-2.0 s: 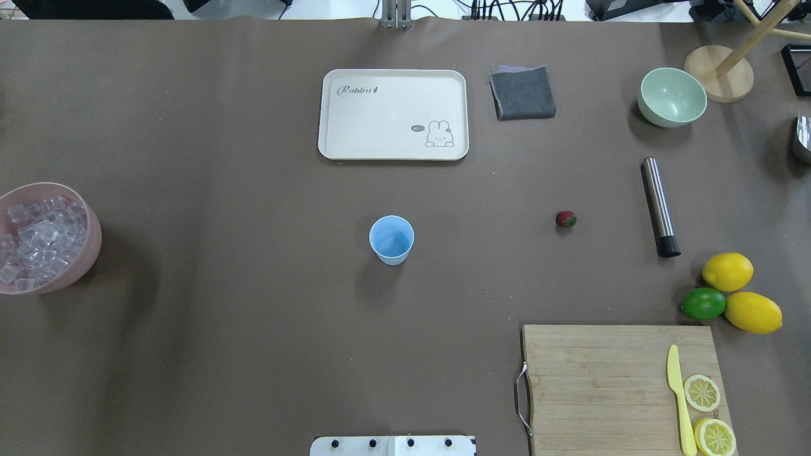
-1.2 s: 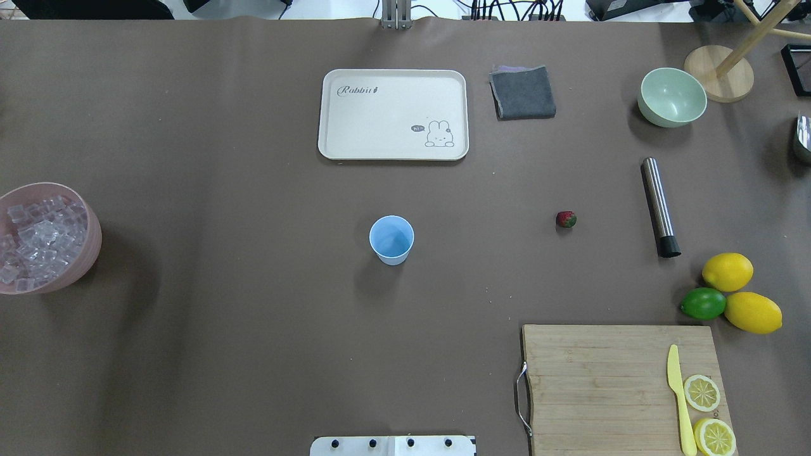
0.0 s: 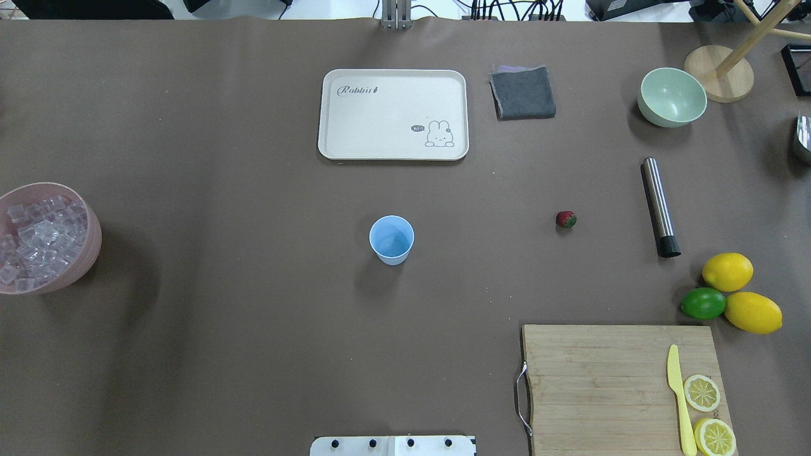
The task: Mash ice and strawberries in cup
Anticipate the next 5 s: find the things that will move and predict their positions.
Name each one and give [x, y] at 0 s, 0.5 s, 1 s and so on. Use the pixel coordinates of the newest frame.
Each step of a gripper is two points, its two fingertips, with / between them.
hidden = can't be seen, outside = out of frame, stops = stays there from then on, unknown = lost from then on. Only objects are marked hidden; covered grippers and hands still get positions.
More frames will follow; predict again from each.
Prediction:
robot's left gripper: outside outside outside outside outside outside/[13, 235] outside/[37, 258] outside/[41, 264] [5, 272]/[43, 269] [11, 274]/[42, 271] [21, 276]/[43, 274]

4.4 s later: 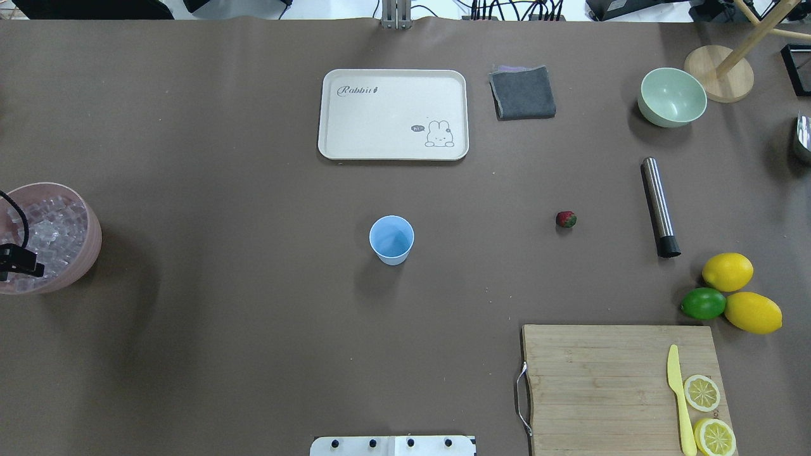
clear ice cube: [9, 274] hidden hidden [17, 252] [99, 170] [237, 175] [302, 198] [349, 224] [393, 247] stops
robot's left gripper: [8, 273]/[42, 270] [20, 276]/[42, 274] [28, 275]/[40, 274] [42, 249]/[53, 248] [101, 161]/[113, 160] [233, 163]/[246, 162] [352, 200]/[364, 199] [383, 222]/[394, 221] [374, 220]/[403, 219] [280, 188]/[329, 197] [153, 163]/[199, 188]

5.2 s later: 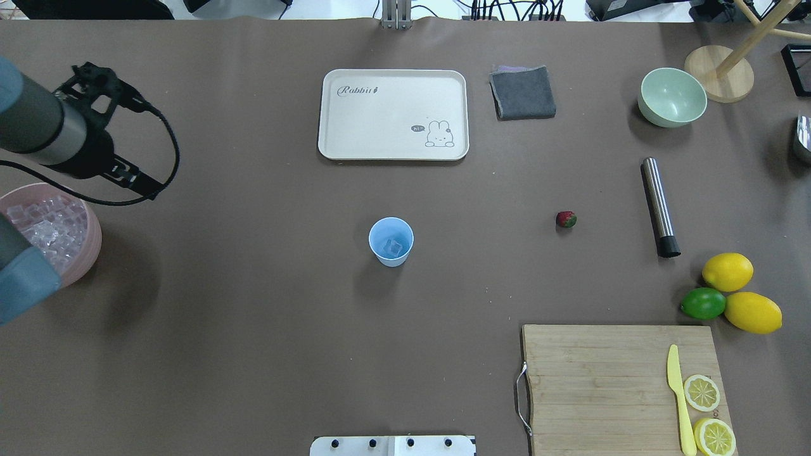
clear ice cube: [43, 233] [43, 233] [43, 233] [43, 233] [43, 233] [43, 233] [43, 233] [43, 233] [44, 230] [46, 222] [47, 213]
robot's left gripper: [109, 164]/[155, 191] [42, 182]/[80, 206] [40, 198]/[68, 217] [31, 209]/[56, 224] [28, 213]/[54, 226] [28, 216]/[54, 229] [31, 218]/[55, 229] [32, 219]/[54, 229] [37, 221]/[54, 228] [41, 223]/[53, 228] [43, 212]/[53, 216]

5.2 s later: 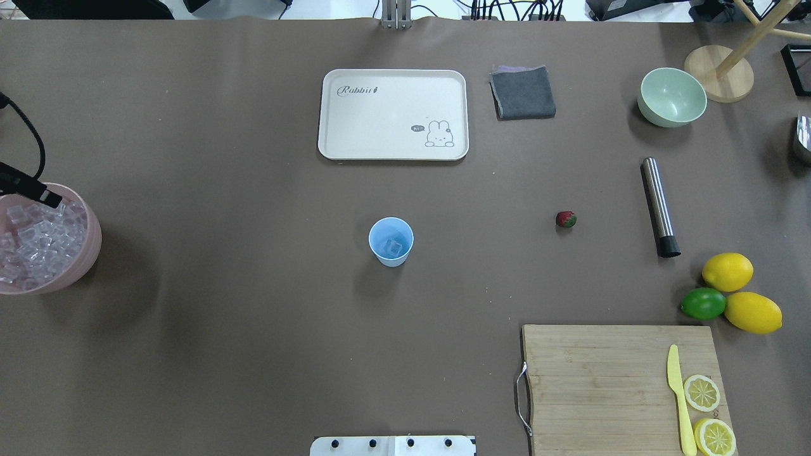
clear ice cube: [48, 210] [150, 185] [229, 201] [306, 222] [382, 243] [387, 247] stops
robot's left gripper: [48, 199]/[58, 203] [143, 174]/[155, 175] [292, 212]/[306, 211] [379, 232]/[393, 230] [382, 240]/[405, 239] [321, 214]/[368, 214] [180, 187]/[225, 200] [40, 192]/[78, 226] outside/[18, 260] outside/[1, 269] outside/[12, 276]

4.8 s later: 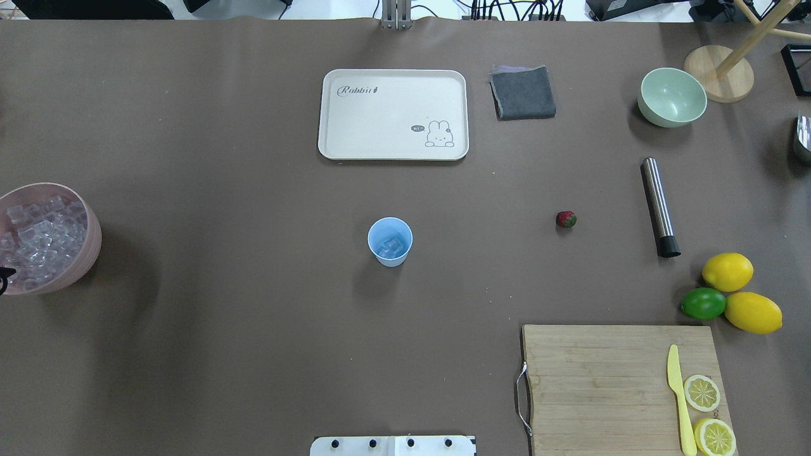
clear ice cube: [5, 246] [5, 246] [6, 245] [6, 244] [6, 232] [85, 221] [208, 212] [297, 223] [372, 241] [387, 241] [387, 242]
robot's left gripper: outside/[10, 271] outside/[14, 281] [5, 252]/[23, 284] [16, 265]/[21, 275] [11, 261]/[16, 270] [54, 207]/[60, 214] [205, 191]/[213, 196] [334, 222]/[344, 226] [381, 239]/[392, 242] [387, 232]/[398, 235] [384, 226]/[396, 230]

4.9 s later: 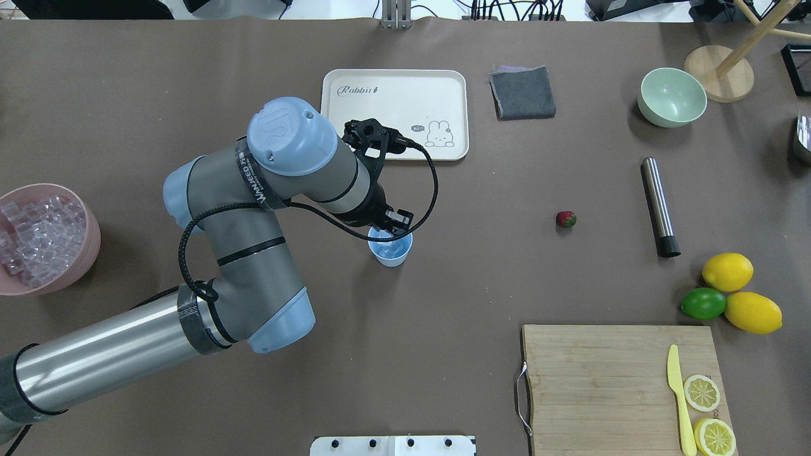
robot's left gripper: [384, 226]/[395, 230] [354, 201]/[399, 214] [255, 161]/[300, 176] [177, 168]/[223, 181] [104, 163]/[152, 175] [89, 162]/[138, 174] [87, 161]/[136, 173] [21, 137]/[71, 155] outside/[35, 152] stops
robot's right gripper: outside outside [718, 183]/[762, 182] [583, 203]/[629, 201] [546, 225]/[586, 218] [543, 225]/[572, 220] [552, 218]/[566, 216] [516, 204]/[532, 202] [422, 220]/[440, 219] [393, 246]/[411, 245] [387, 250]/[405, 249]

